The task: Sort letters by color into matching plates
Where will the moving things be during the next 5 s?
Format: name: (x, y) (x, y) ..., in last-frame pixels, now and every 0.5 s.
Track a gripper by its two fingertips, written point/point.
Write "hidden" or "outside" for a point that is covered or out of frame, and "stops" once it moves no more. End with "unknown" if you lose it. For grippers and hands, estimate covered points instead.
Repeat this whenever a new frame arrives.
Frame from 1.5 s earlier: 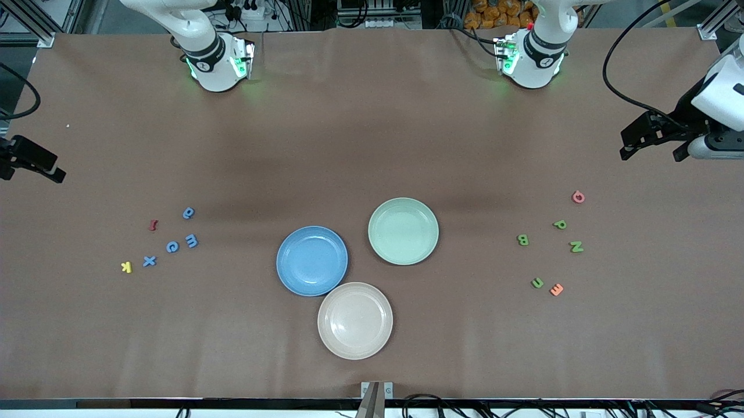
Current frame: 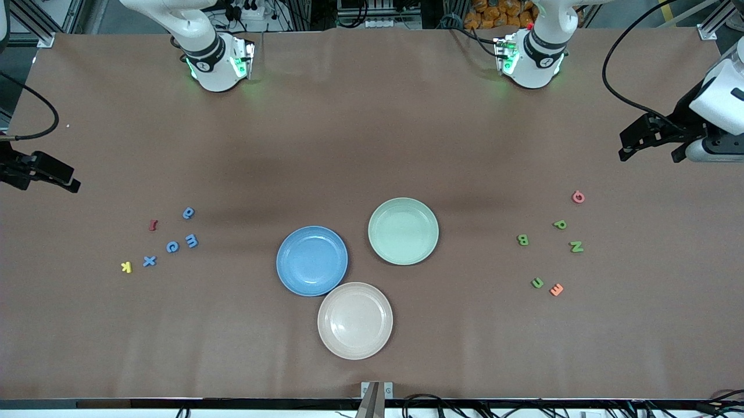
robot's left gripper: (622, 158)/(671, 159) (624, 160)/(671, 160) (605, 179)/(647, 179) (572, 217)/(608, 214) (565, 234)/(598, 231) (569, 236)/(600, 231) (565, 232)/(597, 231) (565, 227)/(598, 235) (555, 218)/(585, 234) (559, 217)/(587, 236) (564, 218)/(590, 240)
robot's right gripper: (30, 185)/(76, 188) (31, 186)/(77, 188) (43, 198)/(87, 200) (103, 218)/(140, 219) (141, 217)/(173, 217) (150, 214)/(180, 216) (161, 210)/(189, 212) (168, 207)/(195, 209) (173, 208)/(197, 210) (179, 210)/(194, 211) (182, 210)/(191, 211)

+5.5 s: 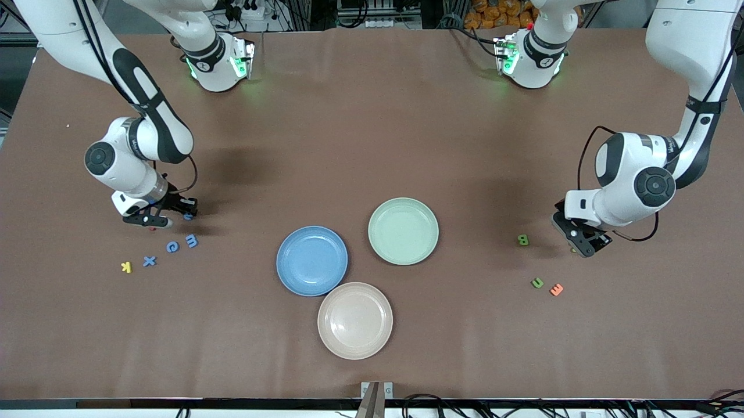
small blue round letter: (188, 214) (202, 230) (243, 245) (292, 253) (310, 258) (315, 262) stops
robot's right gripper: (185, 211)/(194, 212) (199, 228)/(208, 229) (238, 243)/(248, 244) (290, 255)/(299, 255) (303, 258)/(313, 258) (276, 268)/(306, 265) (223, 287)/(254, 277) (199, 279)/(226, 262) (183, 262)/(207, 242) (183, 256)/(207, 237) (182, 254)/(206, 235)

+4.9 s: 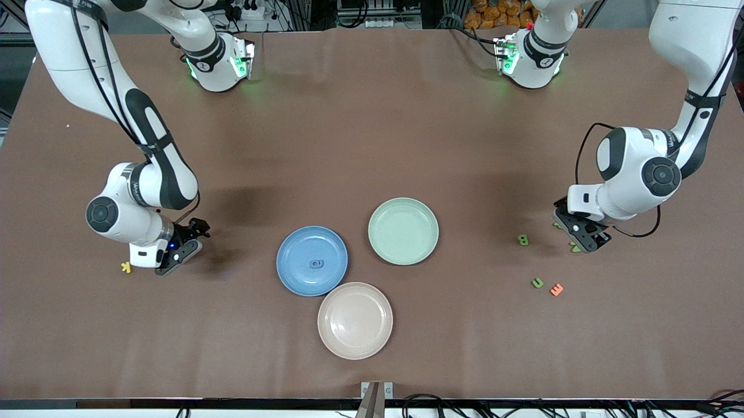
blue letter E: hidden hidden hidden (192, 242) (193, 242) hidden hidden hidden hidden hidden (302, 248)
robot's left gripper: (557, 218)/(579, 243) (560, 221)/(583, 246) (562, 220)/(587, 242) (573, 220)/(597, 244) (562, 218)/(579, 246) (559, 217)/(573, 245) stops
robot's right gripper: (181, 254)/(206, 235) (183, 251)/(206, 233) (183, 247)/(205, 231) (187, 244)/(199, 235) (189, 241)/(197, 236) (192, 244)/(200, 239) (223, 250)/(231, 246) (270, 249)/(279, 247) (299, 249)/(310, 247) (270, 263)/(300, 254) (214, 272)/(244, 259)

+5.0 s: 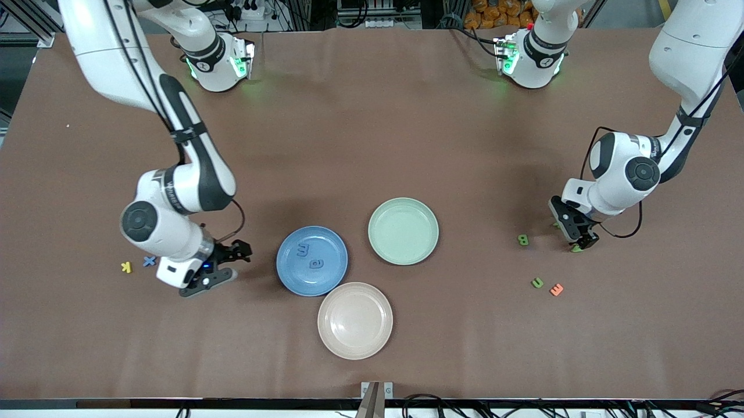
robot's right gripper: (216, 272)/(247, 259) (172, 264)/(201, 253) (156, 255)/(186, 246) (156, 251)/(185, 243) (161, 249)/(186, 242) (168, 248)/(183, 244) (170, 248)/(180, 245) (182, 254)/(193, 251) (215, 263)/(226, 262) (269, 259)/(280, 257) (304, 259)/(315, 258)

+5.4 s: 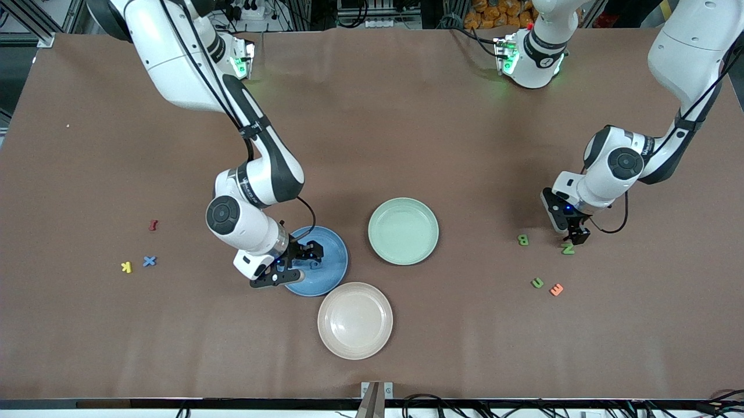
blue letter X: (149, 261) hidden hidden hidden hidden (149, 261) (149, 261) (151, 262) (155, 263) (164, 266) (191, 272)
robot's left gripper: (555, 214)/(567, 240) (554, 215)/(566, 241) (556, 221)/(565, 239) (559, 227)/(563, 236) (559, 228)/(564, 236) (548, 227)/(553, 235) (527, 229)/(534, 237) (500, 230)/(507, 238) (471, 230)/(479, 238) (435, 225)/(442, 233) (410, 220)/(418, 227)
robot's right gripper: (292, 264)/(318, 259) (258, 279)/(288, 270) (202, 285)/(233, 275) (160, 273)/(191, 267) (137, 265)/(168, 260) (127, 262)/(158, 257) (135, 260)/(165, 256) (144, 260)/(162, 257) (149, 259)/(159, 258) (159, 264)/(170, 262) (186, 269)/(196, 267)

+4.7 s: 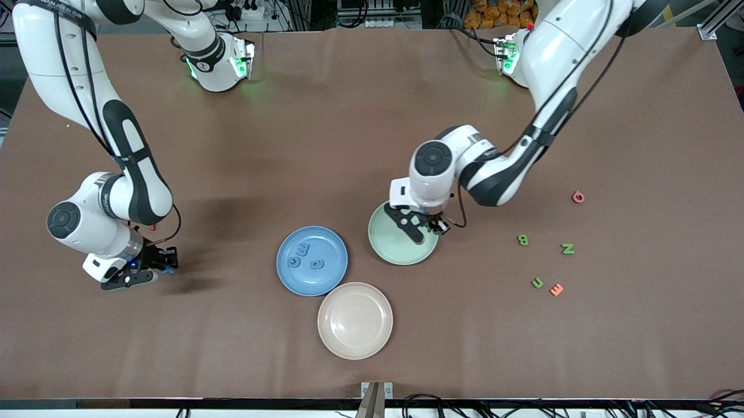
blue letter X: (170, 268) (212, 271) (275, 263) (315, 261) (329, 265) (327, 273) stops
robot's left gripper: (422, 222)/(429, 229) (411, 222)/(419, 229) (416, 227)/(440, 247) (443, 245)/(475, 256) (491, 257)/(528, 259) (538, 253)/(576, 250) (575, 239)/(614, 231) (565, 248)/(601, 243) (571, 249)/(606, 248) (570, 241)/(604, 244) (562, 246)/(594, 248)
robot's right gripper: (164, 267)/(175, 265) (208, 270)/(219, 268) (271, 268)/(281, 264) (314, 262)/(324, 258) (314, 268)/(335, 259) (290, 281)/(319, 268) (217, 287)/(248, 272) (134, 263)/(169, 249) (75, 216)/(116, 206) (57, 179)/(100, 177) (42, 162)/(89, 163)

